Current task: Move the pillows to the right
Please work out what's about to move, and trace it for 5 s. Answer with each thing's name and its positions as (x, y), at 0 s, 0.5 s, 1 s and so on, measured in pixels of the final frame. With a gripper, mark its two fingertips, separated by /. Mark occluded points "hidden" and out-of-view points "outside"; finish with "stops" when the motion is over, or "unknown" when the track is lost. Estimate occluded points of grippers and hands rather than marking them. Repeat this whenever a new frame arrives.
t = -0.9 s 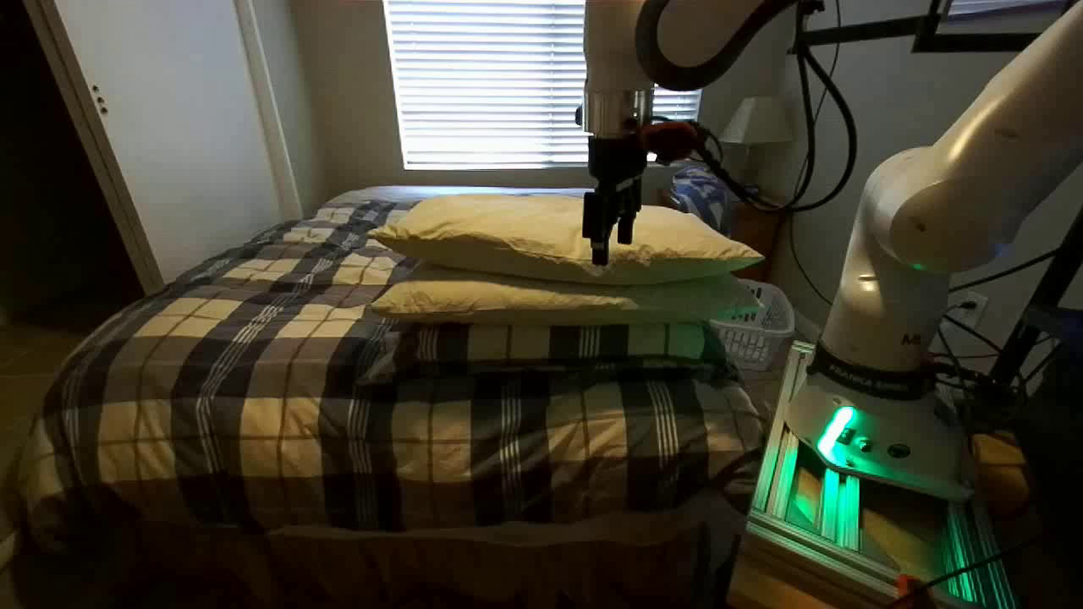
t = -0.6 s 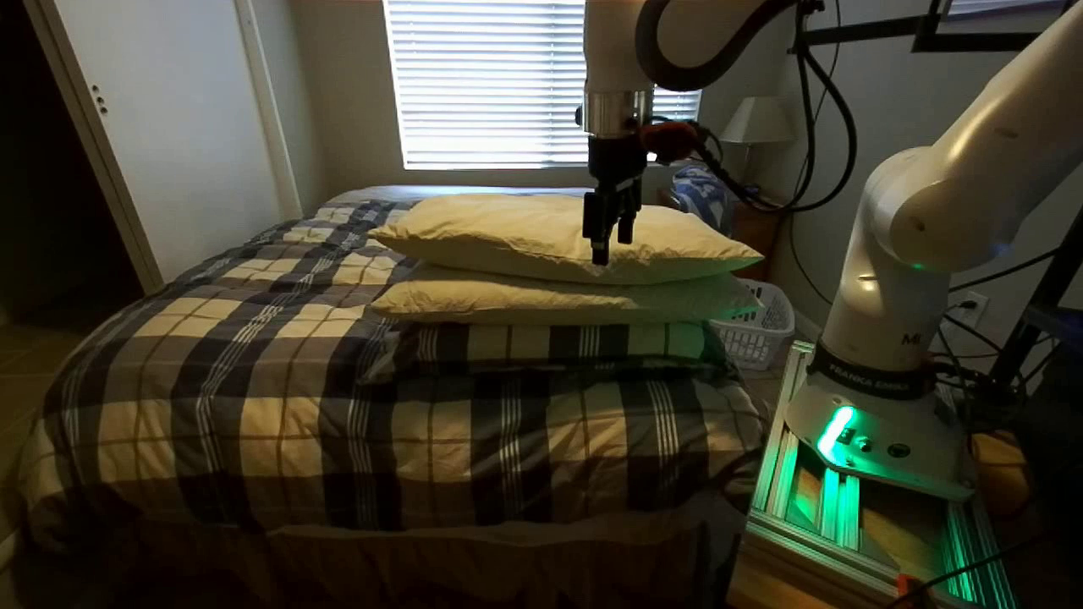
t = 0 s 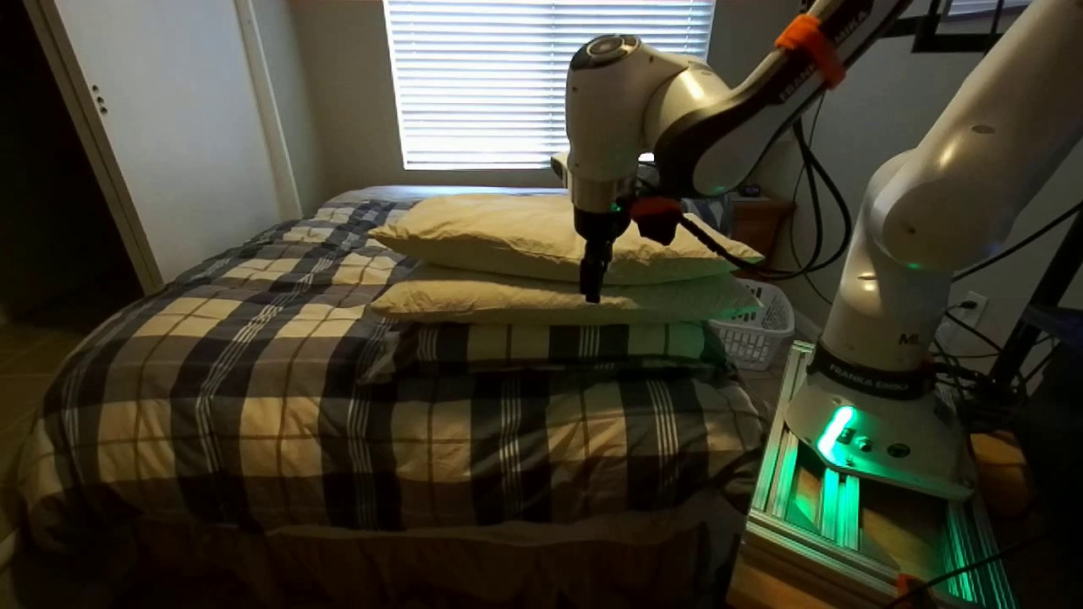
plump cream pillow: (563, 239) (563, 239) (563, 239) (563, 239) (562, 233) (559, 218) (557, 210) (557, 210) (556, 205) stops
flat cream pillow: (563, 286) (563, 286) (563, 286) (563, 287) (563, 279) (562, 254) (560, 239) (560, 239) (561, 224) (561, 212) (560, 208)
gripper: (604, 260)/(593, 297) (592, 268)/(583, 312) (603, 292)/(595, 335) (604, 307)/(600, 328) (598, 295)/(598, 297) (598, 246)/(597, 248) (602, 208)/(601, 210) (602, 208)/(601, 210) (603, 190)/(601, 193) (601, 138)/(600, 140) (593, 136)/(592, 138)

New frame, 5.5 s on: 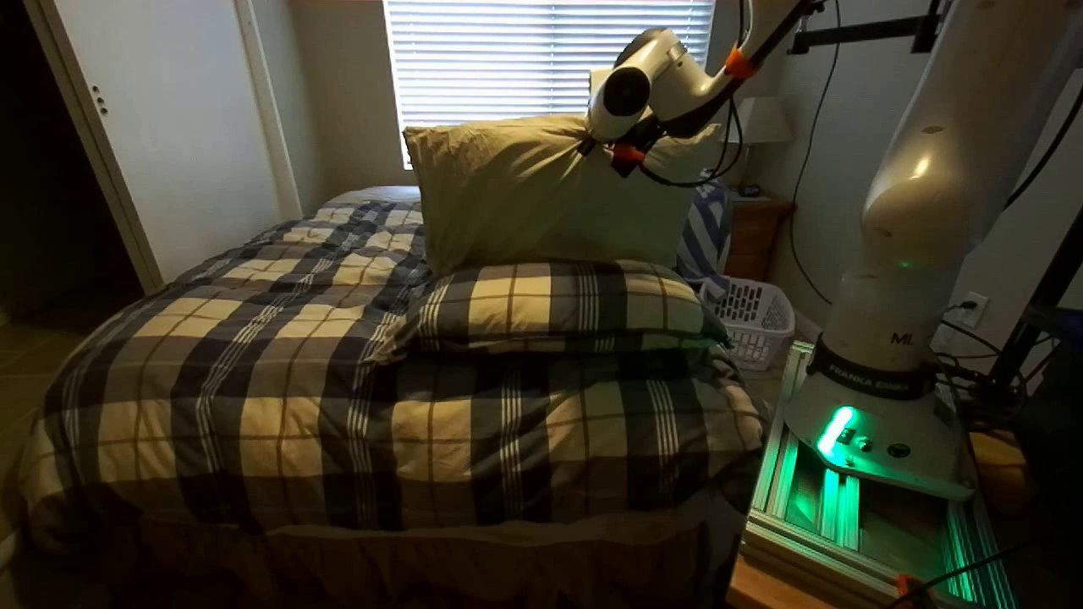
gripper: (593, 135)/(592, 137) (594, 119)/(592, 121) (584, 121)/(582, 122) (588, 110)/(576, 118) (591, 95)/(566, 112) (608, 71)/(582, 95) (617, 71)/(592, 95) (608, 86)/(583, 104) (624, 90)/(601, 106) stops

